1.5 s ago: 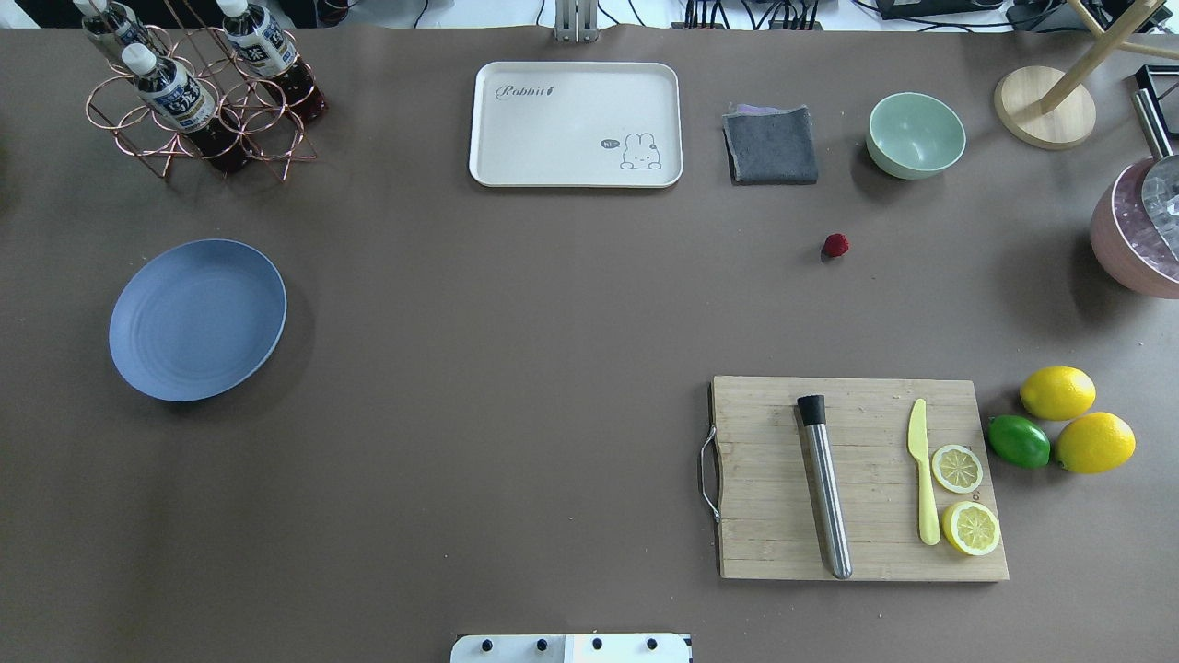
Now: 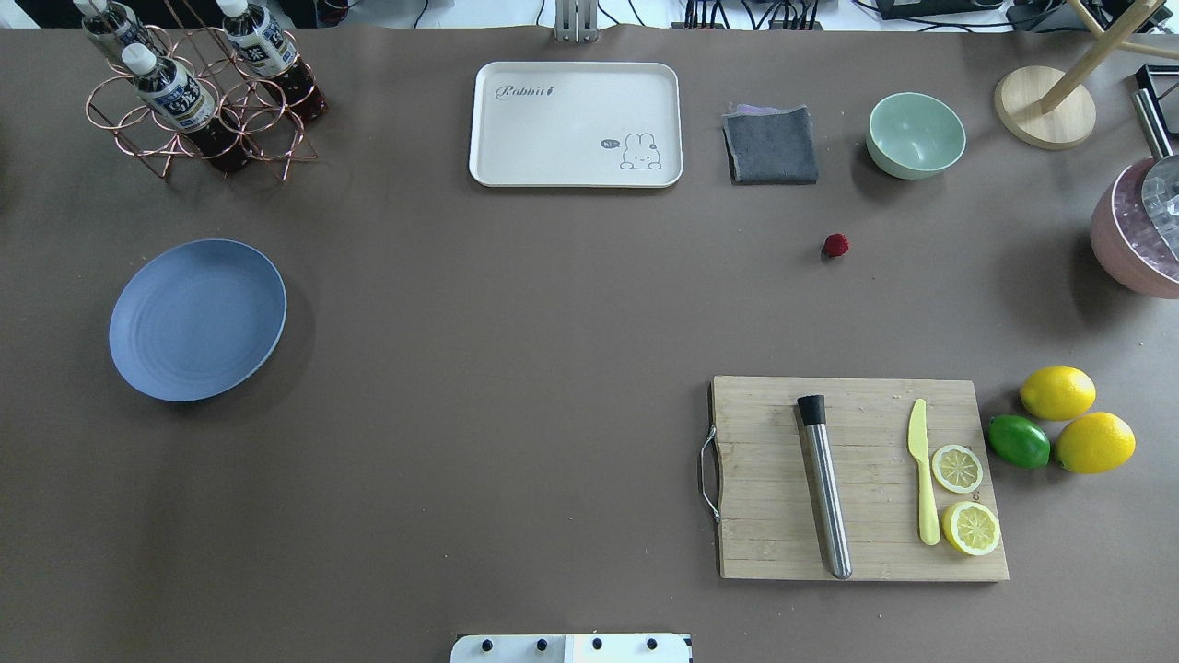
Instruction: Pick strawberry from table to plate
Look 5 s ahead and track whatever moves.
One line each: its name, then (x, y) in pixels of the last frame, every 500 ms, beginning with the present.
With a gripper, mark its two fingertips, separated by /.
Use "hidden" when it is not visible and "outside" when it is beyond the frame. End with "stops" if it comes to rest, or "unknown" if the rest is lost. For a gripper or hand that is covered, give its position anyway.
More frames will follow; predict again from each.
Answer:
blue round plate: (197, 319) (197, 319) (197, 319) (197, 319) (197, 319) (197, 319) (197, 319) (197, 319) (197, 319) (219, 315) (280, 287)
robot's left gripper: outside outside outside outside outside outside/(51, 266) (82, 282)/(134, 279) (98, 288)/(145, 285) (133, 305)/(161, 305) (154, 302)/(157, 302) (196, 278)/(199, 278)
robot's right gripper: outside outside outside outside outside (1130, 235)/outside stops

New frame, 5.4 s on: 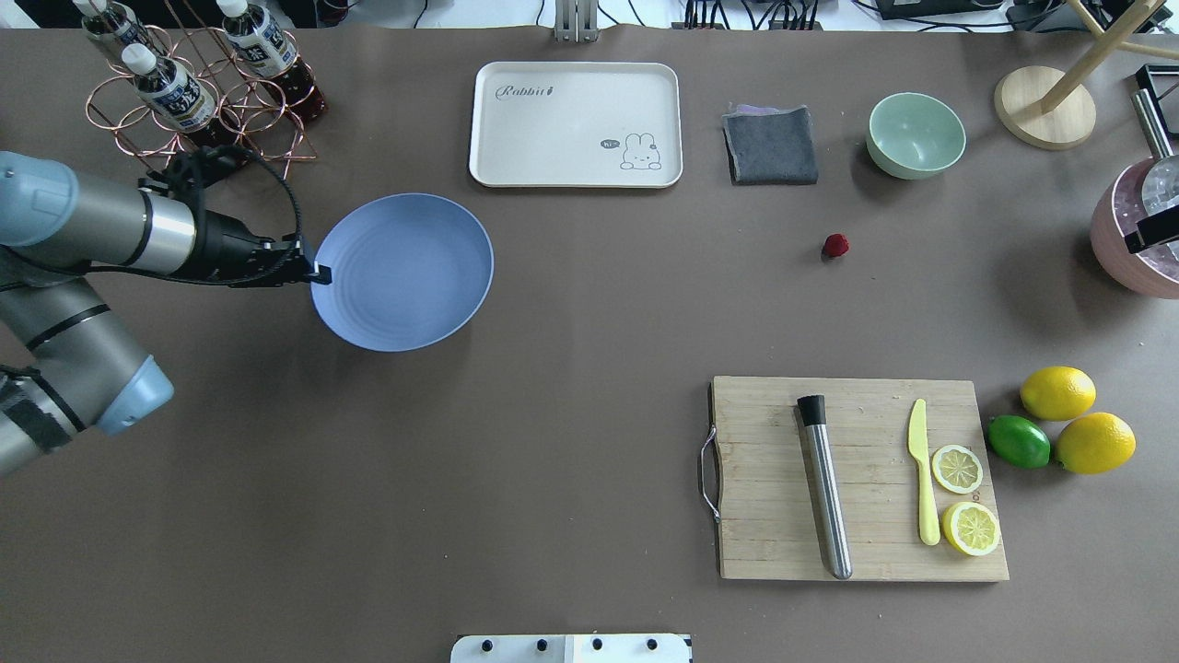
blue round plate: (402, 273) (499, 284) (585, 295) stops
robot's left gripper: (326, 277)/(329, 276) (462, 285)/(465, 284) (504, 301)/(507, 300) (498, 303)/(507, 300) (439, 281)/(489, 264) (224, 219)/(281, 208) outside outside outside stops
robot's right gripper: (1133, 243)/outside (1133, 243)/outside (1131, 241)/outside (1130, 240)/outside (1116, 229)/outside (1022, 224)/(1092, 218) (895, 241)/(963, 239) (820, 242)/(885, 239) (813, 248)/(870, 244) (807, 244)/(863, 239) (810, 246)/(859, 241)

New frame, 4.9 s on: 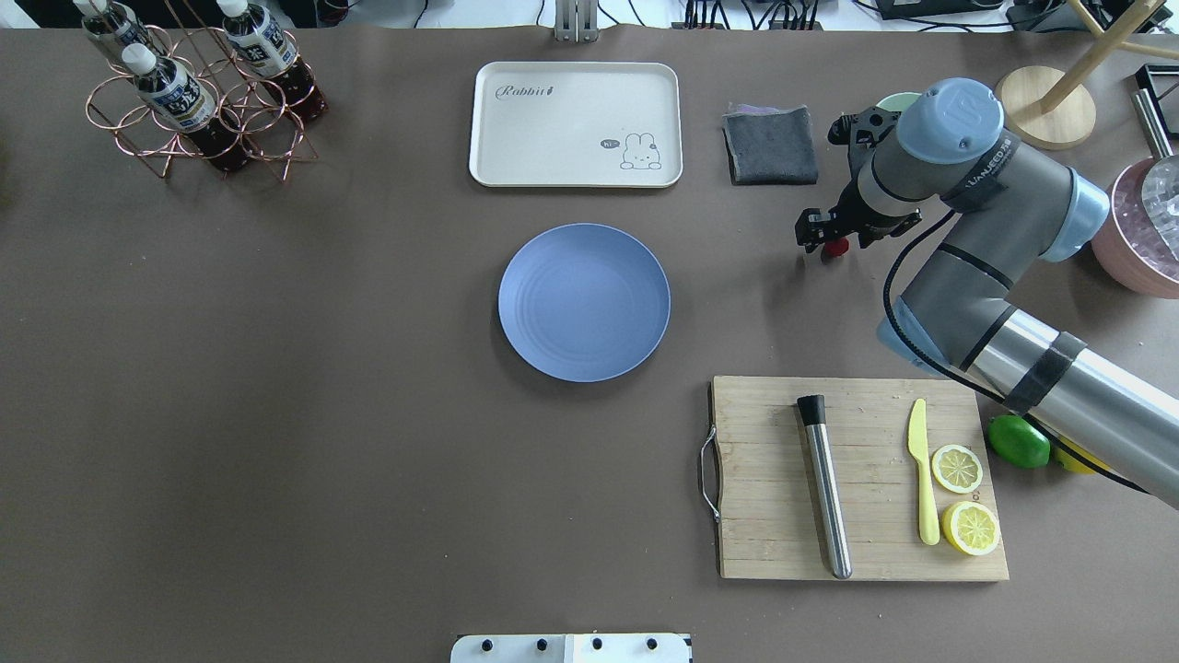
small red strawberry: (834, 245) (834, 245) (809, 220) (779, 195) (676, 251) (613, 285) hidden hidden (584, 309) stops
robot's right gripper: (810, 245)/(860, 241) (813, 246)/(857, 242) (818, 234)/(840, 232) (765, 196)/(789, 198) (651, 248)/(675, 254) (582, 295)/(605, 302) (579, 302)/(602, 308) (581, 306)/(603, 312) (575, 303)/(610, 310) (566, 261)/(632, 274) (685, 173)/(760, 179)

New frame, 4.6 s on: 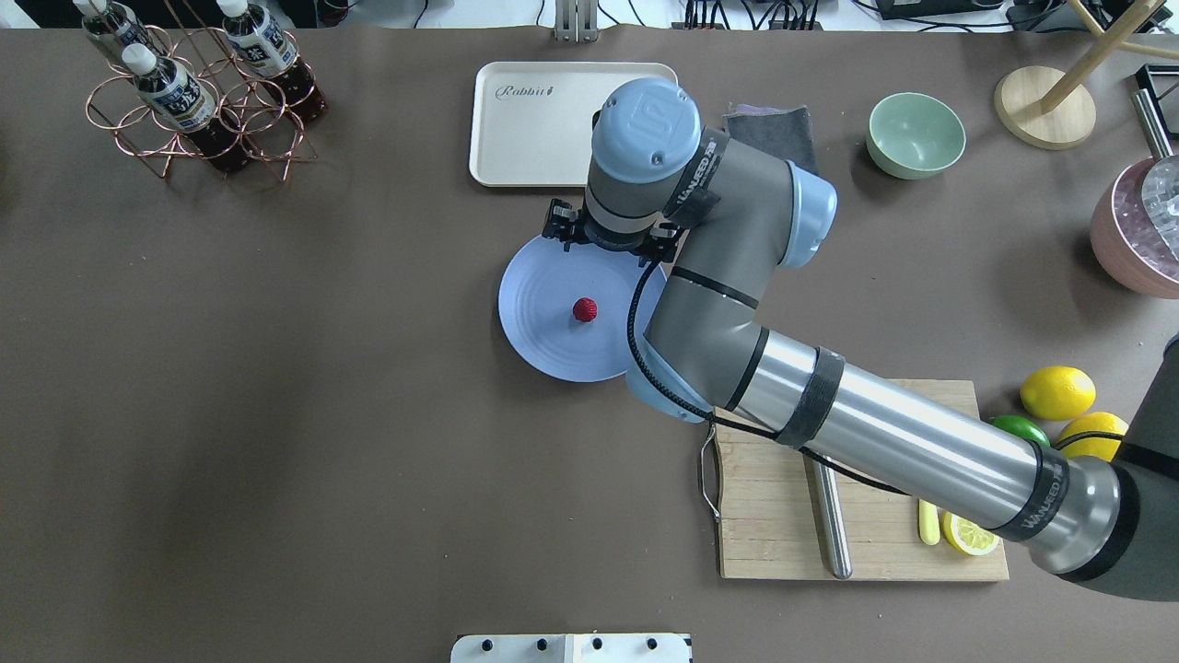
robot's right gripper: (574, 245)/(641, 258) (741, 155)/(818, 157) (1055, 124)/(1140, 113) outside outside outside outside stops

